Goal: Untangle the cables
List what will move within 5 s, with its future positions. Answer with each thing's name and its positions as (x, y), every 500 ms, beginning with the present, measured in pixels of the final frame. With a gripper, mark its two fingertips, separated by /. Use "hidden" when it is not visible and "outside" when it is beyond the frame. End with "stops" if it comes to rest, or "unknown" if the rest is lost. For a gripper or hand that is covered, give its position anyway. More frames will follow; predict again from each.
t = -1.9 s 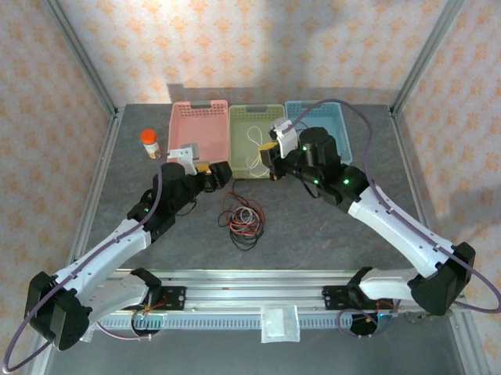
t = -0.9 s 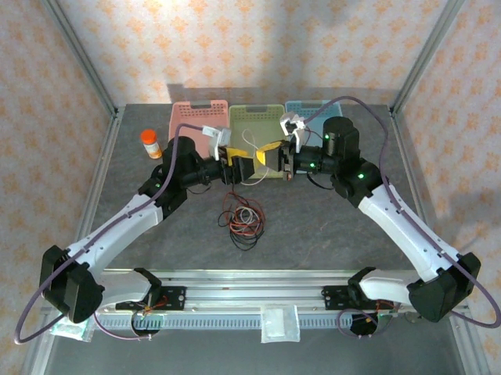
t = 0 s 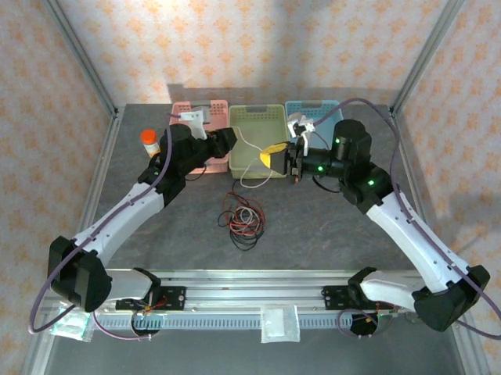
white cable: (254, 159) (265, 137) (262, 127) (261, 134) (263, 142) stops
black cable: (235, 216) (235, 216) (235, 216) (235, 216) (235, 216) (235, 216) (235, 216) (236, 212) (237, 206) (239, 200) (241, 191)
robot's left gripper: (226, 131)/(235, 130) (233, 123)/(242, 120) (222, 137)/(232, 133) (210, 165)/(223, 162) (211, 187)/(225, 186) (209, 211)/(224, 210) (215, 222)/(228, 223) (222, 216)/(224, 216) (226, 196)/(226, 196) (238, 184)/(238, 184) (246, 179)/(246, 179)
robot's right gripper: (262, 155)/(262, 155) (272, 133)/(272, 133) (261, 123)/(261, 123) (250, 135)/(261, 136) (252, 145)/(262, 144) (257, 175)/(265, 174) (254, 193)/(261, 192) (255, 192)/(262, 190) (250, 198)/(262, 197) (241, 196)/(254, 195) (240, 190)/(253, 190)

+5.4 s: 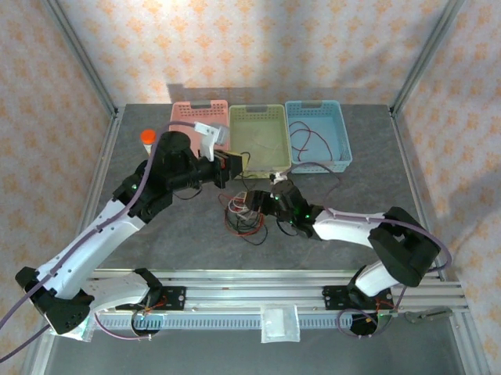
black cable: (243, 184) (235, 153) (227, 122) (219, 96) (211, 94) (202, 104) (201, 118) (200, 132) (199, 143) (200, 141) (201, 139)
robot's left gripper: (247, 159)/(247, 159) (241, 134)/(241, 134) (218, 98)/(218, 98) (196, 66)/(196, 66) (187, 59)/(188, 59) (189, 69)/(190, 69) (190, 92)/(190, 92) (191, 115)/(191, 115) (194, 130)/(194, 129) (181, 127)/(202, 120) (174, 124)/(201, 116)
robot's right gripper: (248, 196)/(262, 198) (254, 204)/(268, 206) (257, 205)/(272, 208) (271, 181)/(288, 182) (285, 134)/(302, 135) (273, 135)/(290, 133) (263, 149)/(278, 145) (261, 153)/(276, 150) (261, 157)/(276, 155) (262, 159)/(278, 158) (265, 167)/(291, 170)

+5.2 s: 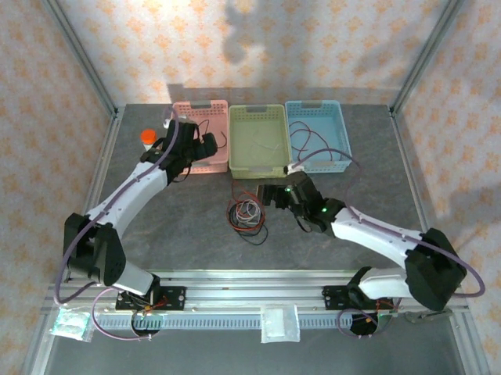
red cable: (245, 205) (245, 205) (245, 205) (246, 204) (246, 203) (246, 202) (247, 197) (247, 179) (247, 160) (258, 149) (277, 143)
robot's left gripper: (181, 150)/(208, 141) (181, 183)/(206, 173) (190, 195)/(212, 185) (207, 202)/(229, 194) (223, 205)/(245, 198) (230, 196)/(251, 190) (229, 193)/(250, 186) (229, 198)/(251, 191) (228, 202)/(250, 195) stops
robot's right gripper: (263, 188)/(289, 189) (243, 201)/(260, 195) (245, 193)/(250, 190) (246, 186)/(246, 186) (246, 172)/(246, 172) (246, 172)/(246, 172) (243, 176)/(243, 176) (244, 167)/(244, 167) (253, 145)/(253, 145) (275, 123)/(275, 123) (295, 117)/(295, 117)

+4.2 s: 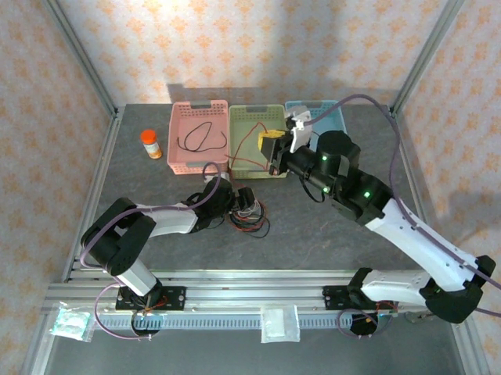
red cable: (247, 153) (266, 147) (284, 140) (302, 134) (313, 135) (315, 142) (316, 144) (317, 145) (321, 145) stops
robot's left gripper: (228, 202)/(250, 195) (229, 202)/(251, 195) (223, 191)/(246, 184) (223, 162)/(248, 156) (251, 143)/(274, 138) (265, 139)/(285, 134) (264, 143)/(284, 136) (261, 146)/(283, 140) (269, 159)/(291, 156) (284, 157)/(306, 155) (284, 158)/(306, 156)
robot's right gripper: (261, 135)/(261, 135) (288, 117)/(288, 117) (299, 117)/(299, 117) (306, 108)/(306, 108) (317, 95)/(317, 95) (321, 111)/(321, 111) (309, 128)/(317, 129) (313, 124)/(324, 127) (341, 125)/(351, 128) (344, 122)/(351, 124) (342, 131)/(348, 133)

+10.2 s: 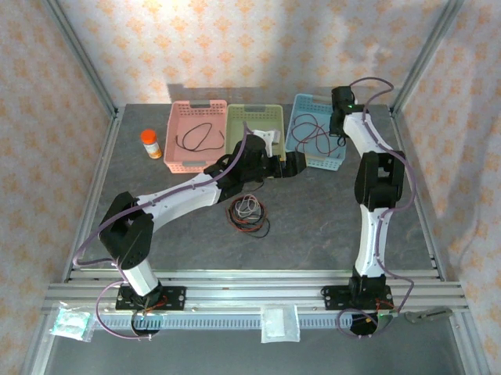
robot's left gripper: (283, 161)/(305, 159) (283, 161)/(305, 159) (283, 162)/(304, 160) (281, 163)/(303, 162) (281, 164)/(302, 162) (278, 163)/(299, 161) (278, 163)/(299, 161) (274, 162)/(297, 160) (215, 176)/(237, 171) (223, 213)/(239, 212) (236, 201)/(245, 202)
robot's right gripper: (347, 131)/(347, 131) (347, 133)/(347, 133) (347, 134)/(347, 134) (347, 136)/(347, 136) (346, 137)/(346, 137) (339, 132)/(339, 132) (331, 132)/(339, 131) (327, 123)/(338, 122) (297, 145)/(311, 145) (258, 197)/(270, 197) (269, 193)/(279, 196)

